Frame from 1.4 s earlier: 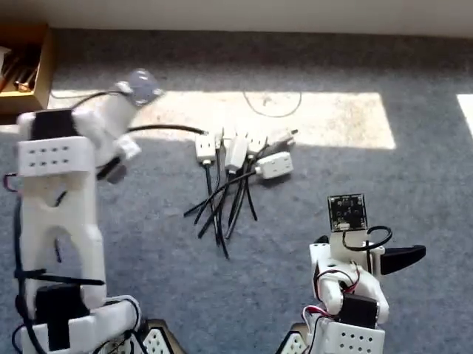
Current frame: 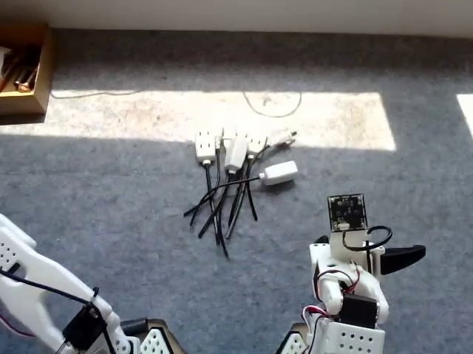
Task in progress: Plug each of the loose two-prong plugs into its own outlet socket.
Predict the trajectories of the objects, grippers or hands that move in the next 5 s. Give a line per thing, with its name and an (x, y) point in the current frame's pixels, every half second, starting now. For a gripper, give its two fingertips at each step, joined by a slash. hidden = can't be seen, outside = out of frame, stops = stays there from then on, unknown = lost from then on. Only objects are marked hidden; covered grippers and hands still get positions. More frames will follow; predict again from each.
white outlet socket with black cord: (205, 148) (205, 148) (205, 148) (205, 148) (205, 148) (199, 142) (164, 126) (156, 158) (181, 226) (201, 281) (200, 282)
left gripper: outside outside outside (219, 154)/(245, 170) (191, 146)/(216, 153) (188, 143)/(208, 149) (154, 130)/(174, 136) (147, 159)/(160, 170) (172, 221)/(175, 238) (191, 270)/(186, 295) (185, 256)/(179, 286)
right gripper: (324, 236)/(426, 247) (324, 236)/(426, 247) (328, 235)/(429, 251) (333, 234)/(434, 256) (333, 234)/(434, 256) (333, 234)/(434, 256) (331, 233)/(432, 253) stops

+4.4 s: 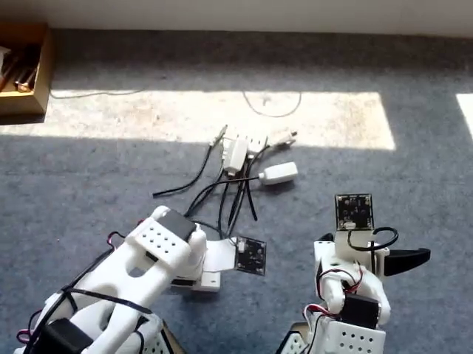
white two-prong plug with black cord: (218, 136) (218, 136) (218, 136) (218, 136) (218, 136) (218, 136) (218, 136) (220, 139) (207, 122) (245, 160) (283, 198)
left gripper: (192, 270)/(188, 294) (188, 270)/(180, 302) (171, 198)/(176, 223) (171, 141)/(189, 156) (194, 135)/(210, 146) (201, 135)/(217, 145) (209, 139)/(224, 148) (214, 142)/(222, 148) (203, 128)/(213, 134) (214, 136)/(227, 145) (225, 143)/(240, 156)
right gripper: (330, 233)/(430, 251) (330, 233)/(430, 251) (330, 233)/(430, 251) (329, 233)/(430, 249) (324, 232)/(424, 243) (324, 232)/(424, 243) (324, 232)/(424, 243) (324, 232)/(424, 243) (325, 232)/(426, 245) (334, 239)/(436, 253) (343, 246)/(446, 261)

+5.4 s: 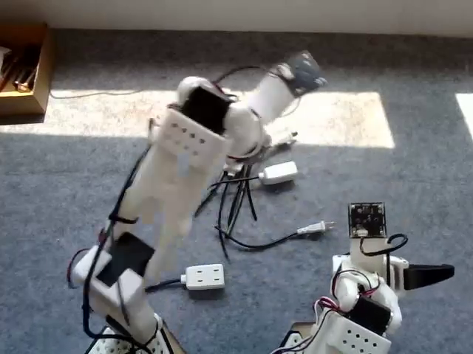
white two-prong plug with black cord: (314, 229) (314, 229) (314, 229) (314, 229) (314, 229) (314, 229) (314, 228) (308, 212) (290, 183) (259, 164) (237, 159)
left gripper: (234, 149)/(251, 165) (125, 184)/(146, 190) (108, 210)/(127, 212) (108, 211)/(128, 213) (109, 212)/(128, 214) (109, 212)/(129, 215) (109, 212)/(129, 215) (114, 207)/(134, 210) (118, 192)/(146, 196) (96, 172)/(156, 182) (113, 172)/(181, 191)
right gripper: (350, 251)/(454, 267) (350, 209)/(463, 208) (296, 247)/(346, 231) (302, 246)/(338, 225) (309, 245)/(330, 220) (314, 243)/(322, 216) (313, 235)/(315, 218) (307, 220)/(309, 207) (285, 192)/(292, 180) (251, 165)/(262, 157) (227, 155)/(240, 150)

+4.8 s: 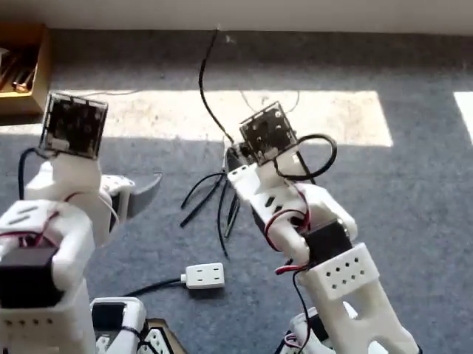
white two-prong plug with black cord: (241, 152) (231, 170) (210, 189) (209, 189) (209, 197) (214, 197) (214, 216) (212, 240) (211, 258) (210, 264) (212, 268)
left gripper: (83, 161)/(162, 173) (158, 190)/(210, 217) (167, 192)/(214, 220) (180, 199)/(222, 231) (177, 189)/(218, 217) (172, 184)/(216, 211) (146, 179)/(193, 192) (114, 174)/(163, 169) (95, 170)/(146, 156) stops
right gripper: (231, 148)/(244, 144) (222, 164)/(234, 160) (199, 186)/(210, 180) (198, 186)/(209, 181) (198, 193)/(212, 187) (209, 200)/(220, 191) (209, 217)/(221, 210) (206, 238)/(219, 233) (204, 254)/(218, 250) (204, 261)/(217, 257) (205, 266)/(219, 262)

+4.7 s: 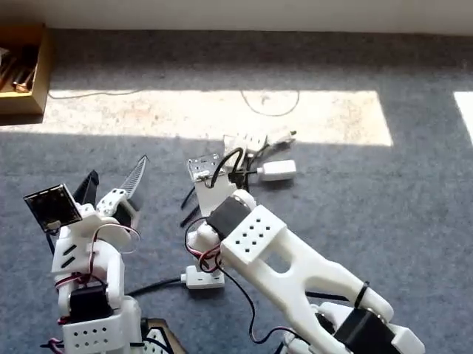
white two-prong plug with black cord: (210, 266) (213, 269) (215, 271) (215, 271) (216, 271) (217, 271) (219, 274) stops
left gripper: (95, 170)/(146, 156) (95, 170)/(146, 156) (95, 170)/(146, 156) (95, 170)/(146, 155) (95, 170)/(146, 155) (96, 170)/(147, 155) (95, 170)/(146, 155) (103, 172)/(156, 161) (115, 186)/(174, 192) (128, 234)/(161, 272) (178, 256)/(186, 300)
right gripper: (203, 264)/(217, 260) (206, 267)/(220, 264) (208, 269)/(222, 265) (208, 269)/(222, 266) (209, 270)/(223, 267) (209, 271)/(224, 268) (211, 274)/(229, 269) (247, 259)/(278, 248) (306, 256)/(343, 251) (327, 266)/(362, 265) (325, 269)/(359, 268)

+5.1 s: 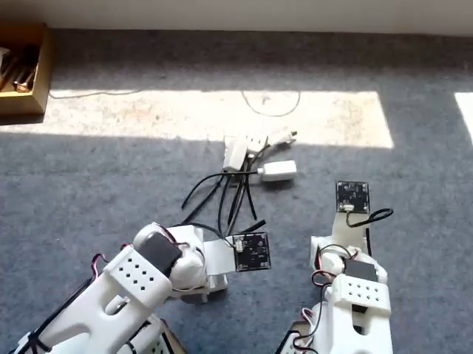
white outlet socket with black cord: (206, 281) (206, 281) (195, 281) (150, 258) (82, 220) (41, 198) hidden hidden hidden hidden hidden
white two-prong plug with black cord: (220, 276) (220, 274) (208, 274) (160, 251) (87, 212) (43, 189) hidden hidden hidden hidden hidden
white outlet socket with black cord: (236, 156) (236, 156) (236, 156) (236, 156) (236, 156) (236, 156) (236, 156) (236, 156) (236, 156) (236, 156) (224, 155)
white two-prong plug with black cord: (229, 143) (229, 143) (229, 143) (229, 143) (229, 143) (229, 143) (229, 143) (229, 143) (229, 143) (229, 143) (218, 144)
left gripper: (189, 258)/(194, 302) (193, 266)/(194, 302) (187, 269)/(189, 296) (142, 248)/(148, 272) (72, 211)/(83, 234) (25, 186)/(41, 207) (14, 179)/(32, 197) (2, 172)/(23, 186) (92, 142)/(127, 151) (199, 144)/(228, 156) (211, 146)/(237, 158)
right gripper: (325, 269)/(359, 268) (325, 269)/(359, 268) (325, 269)/(359, 268) (325, 269)/(359, 268) (325, 269)/(359, 268) (325, 269)/(359, 268) (325, 269)/(359, 268) (325, 269)/(359, 268) (329, 269)/(363, 271) (340, 266)/(373, 276) (341, 265)/(374, 276)

